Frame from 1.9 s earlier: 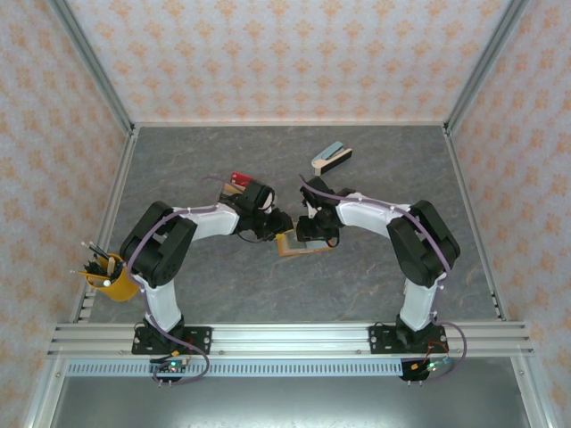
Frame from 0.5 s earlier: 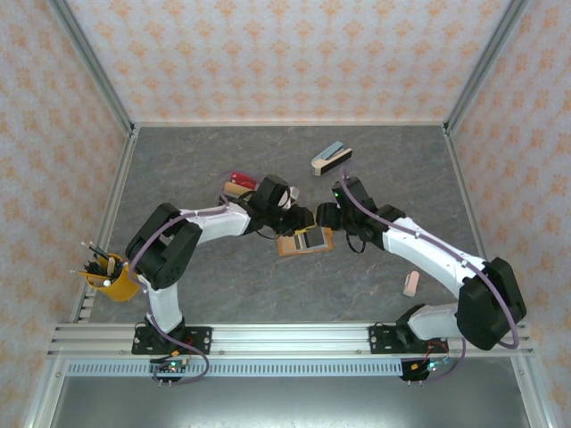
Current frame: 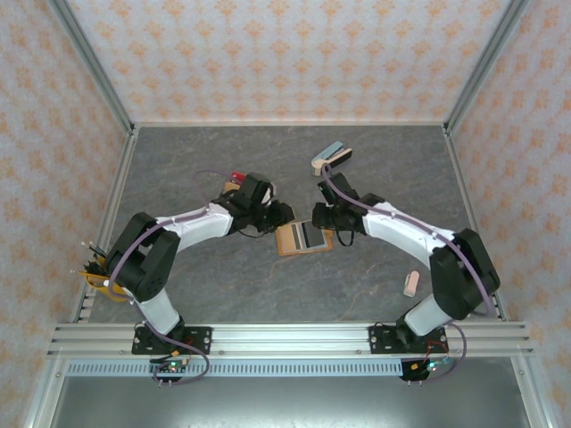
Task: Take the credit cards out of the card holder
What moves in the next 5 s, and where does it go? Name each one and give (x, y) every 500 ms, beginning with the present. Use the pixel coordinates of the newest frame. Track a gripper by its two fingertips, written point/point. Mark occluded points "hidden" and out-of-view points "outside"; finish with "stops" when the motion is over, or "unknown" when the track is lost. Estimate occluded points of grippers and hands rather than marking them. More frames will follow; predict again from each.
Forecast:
black credit card: (312, 234) (313, 234) (313, 234) (313, 234) (312, 234) (311, 234) (310, 233) (303, 228) (289, 217) (285, 199) (287, 185)
robot's left gripper: (288, 222)/(294, 219) (298, 233)/(302, 230) (300, 231)/(305, 228) (301, 232)/(305, 230) (300, 232)/(305, 230) (301, 233)/(304, 231) (302, 231)/(302, 231) (294, 229)/(295, 229) (281, 220)/(281, 220) (275, 196)/(275, 196) (278, 182)/(278, 182)
robot's right gripper: (318, 218)/(326, 219) (317, 227)/(321, 228) (317, 232)/(322, 233) (316, 233)/(321, 234) (315, 233)/(319, 234) (315, 234)/(319, 234) (315, 233)/(319, 234) (314, 233)/(317, 233) (312, 229)/(319, 231) (302, 191)/(315, 205) (296, 174)/(301, 190)

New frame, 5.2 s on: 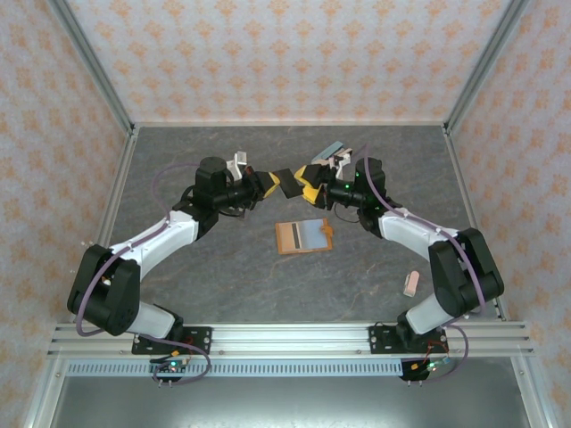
black credit card: (288, 183) (288, 185) (289, 200) (251, 202) (232, 200) (233, 199) (234, 200) hidden hidden hidden hidden
robot's left gripper: (278, 181)/(278, 181) (278, 181)/(278, 181) (240, 206)/(252, 195) (197, 250)/(217, 227) (193, 253)/(215, 230) (191, 255)/(213, 232) (192, 255)/(214, 232) (202, 245)/(227, 225) (237, 236)/(263, 222) (266, 235)/(283, 227) (280, 233)/(285, 230)
robot's right gripper: (296, 175)/(299, 188) (296, 183)/(297, 186) (297, 199)/(297, 199) (258, 201)/(258, 201) (239, 196)/(239, 196) (235, 194)/(236, 193) (235, 198)/(240, 192) (274, 195)/(293, 190) (300, 224)/(315, 227) (300, 235)/(305, 237) (299, 236)/(303, 238)

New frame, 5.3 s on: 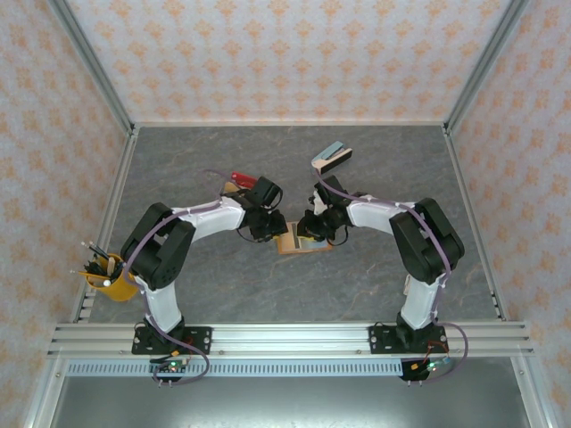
gold credit card with black stripe: (292, 237) (292, 237) (290, 237) (290, 237) (292, 237) (293, 237) (294, 237) (293, 237) (293, 237) (302, 230) (311, 218)
robot's left gripper: (280, 235)/(284, 233) (280, 237)/(282, 235) (280, 236)/(281, 236) (279, 236)/(281, 235) (278, 238)/(281, 236) (278, 237)/(280, 237) (282, 235)/(284, 234) (283, 236)/(284, 236) (283, 236)/(284, 236) (281, 236)/(287, 234) (276, 218)/(292, 210)
robot's right gripper: (298, 236)/(302, 237) (298, 237)/(302, 238) (297, 237)/(299, 238) (298, 237)/(298, 238) (301, 237)/(301, 237) (304, 238)/(304, 238) (303, 238)/(304, 239) (300, 239)/(304, 240) (299, 238)/(301, 239) (308, 237)/(308, 237) (320, 219)/(320, 219)

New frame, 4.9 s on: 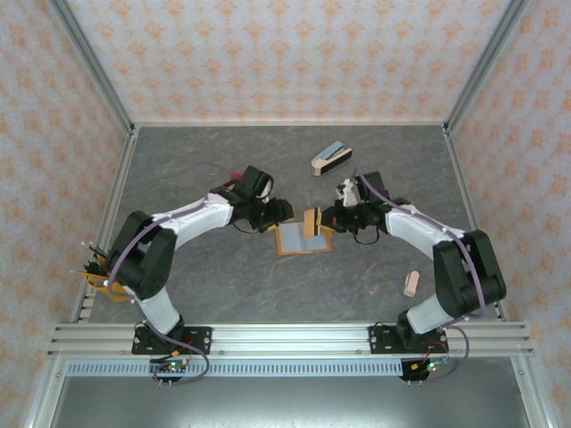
gold credit card with black stripe: (312, 222) (305, 205) (300, 198) (286, 199) (264, 201) (248, 197) (242, 190) stops
robot's left gripper: (278, 225)/(291, 218) (286, 209)/(299, 198) (295, 200)/(300, 193) (295, 195)/(297, 193) (279, 200)/(279, 200) (237, 188)/(238, 188) (236, 179)/(237, 179) (234, 187)/(234, 187) (233, 186)/(233, 186) (230, 186)/(230, 185) (232, 190)/(236, 185)
robot's right gripper: (319, 223)/(319, 223) (312, 204)/(312, 204) (310, 201)/(310, 201) (309, 201)/(309, 202) (313, 201)/(326, 209) (325, 211)/(348, 220) (323, 213)/(348, 220) stops

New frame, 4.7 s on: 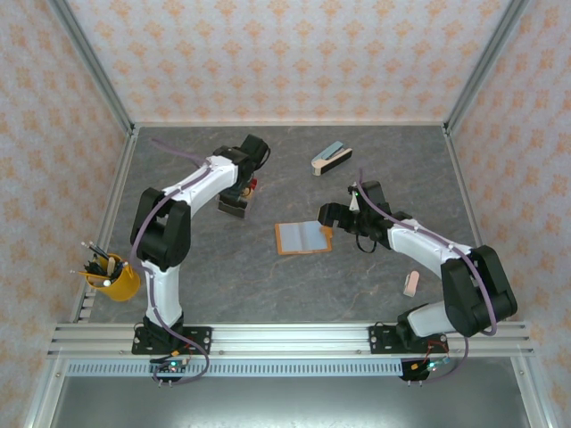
robot's left gripper: (230, 187)/(230, 187) (234, 183)/(239, 176) (222, 187)/(235, 177) (212, 225)/(238, 211) (210, 233)/(237, 219) (210, 233)/(238, 219) (211, 233)/(238, 218) (191, 209)/(221, 194) (150, 206)/(185, 193) (150, 214)/(183, 204) (168, 200)/(201, 196)
robot's right gripper: (323, 215)/(347, 221) (322, 216)/(347, 222) (308, 223)/(333, 223) (285, 238)/(311, 231) (282, 242)/(309, 232) (292, 239)/(308, 233) (294, 237)/(308, 232) (303, 195)/(334, 193) (386, 179)/(421, 192) (413, 208)/(444, 223) (397, 198)/(428, 209)

